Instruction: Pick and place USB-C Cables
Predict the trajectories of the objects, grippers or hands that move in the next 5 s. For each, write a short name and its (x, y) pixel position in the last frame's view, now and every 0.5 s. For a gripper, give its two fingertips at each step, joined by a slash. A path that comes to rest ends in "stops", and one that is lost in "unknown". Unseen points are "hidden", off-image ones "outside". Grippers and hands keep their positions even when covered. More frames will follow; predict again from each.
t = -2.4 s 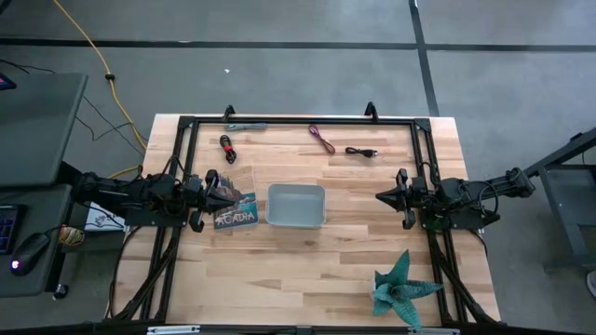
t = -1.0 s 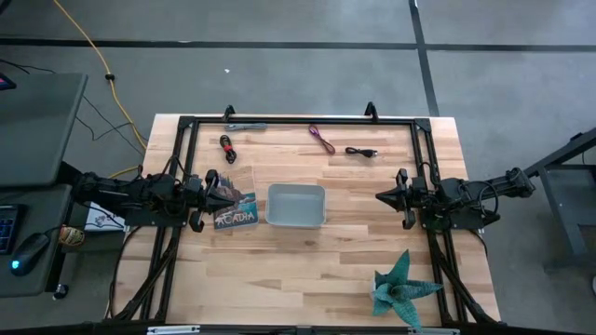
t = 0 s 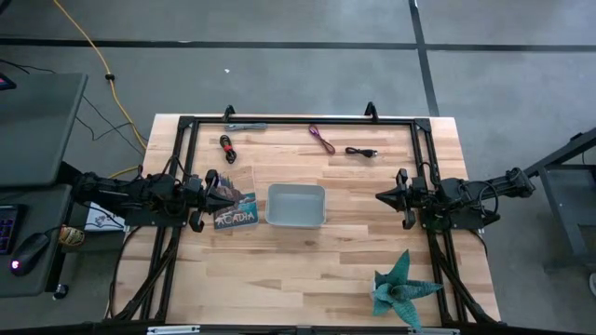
robot's right gripper: (376, 196)/(376, 196) (376, 196)/(376, 196) (376, 196)/(376, 196) (376, 196)/(376, 196) (376, 196)/(376, 196) (376, 196)/(376, 196) (377, 189)/(377, 189) (388, 169)/(388, 169) (378, 153)/(384, 145) (354, 143)/(362, 136) (347, 147)/(355, 141)

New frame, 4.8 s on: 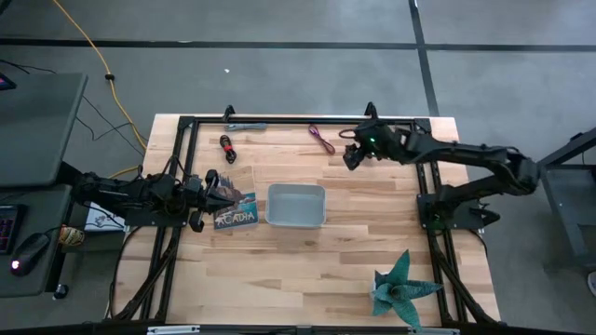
robot's right gripper: (346, 147)/(354, 141) (349, 145)/(357, 140) (350, 148)/(358, 142) (352, 149)/(360, 143) (350, 157)/(358, 152) (350, 157)/(357, 151) (352, 150)/(358, 143) (354, 152)/(361, 146) (353, 159)/(359, 152) (357, 165)/(362, 158) (359, 164)/(360, 162)

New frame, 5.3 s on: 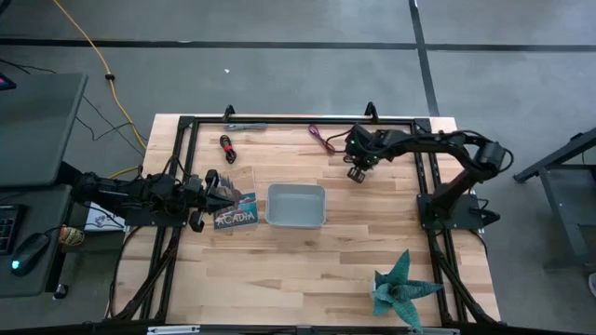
black coiled USB cable: (359, 161) (334, 162) (317, 178) (302, 198) (296, 207) stops
robot's right gripper: (357, 163)/(357, 163) (335, 162)/(335, 161) (295, 193)/(295, 192) (294, 206)/(294, 206) (297, 210)/(297, 209) (296, 210)/(296, 209) (295, 214)/(296, 203) (324, 206)/(326, 194) (340, 188)/(344, 176) (344, 184)/(347, 173) (344, 185)/(347, 173)

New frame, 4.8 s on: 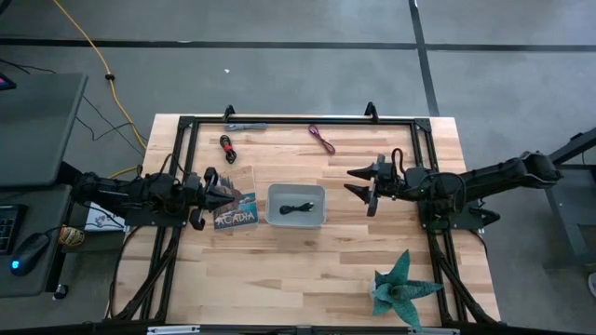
robot's left gripper: (234, 200)/(234, 200) (230, 188)/(230, 188) (242, 184)/(241, 192) (266, 181)/(268, 193) (266, 178)/(269, 189) (253, 163)/(261, 170) (223, 154)/(235, 157) (222, 156)/(233, 155) (227, 153)/(237, 151) (224, 154)/(234, 151) (231, 152)/(235, 151)

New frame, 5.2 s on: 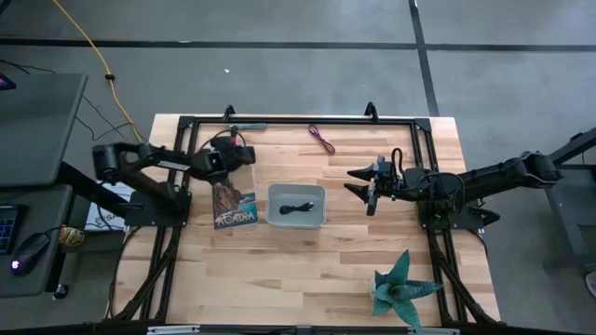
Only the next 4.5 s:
black cable with red strap: (233, 140) (257, 151) (287, 189) (302, 219) (303, 225) (303, 223) (304, 217) (304, 211) (301, 208) (296, 208)
robot's left gripper: (233, 145)/(235, 145) (258, 146)/(259, 147) (287, 200)/(288, 202) (299, 221)/(300, 223) (299, 225)/(299, 228) (299, 226)/(299, 229) (297, 235)/(297, 237) (301, 209)/(302, 211) (293, 211)/(293, 212) (291, 209)/(291, 211)

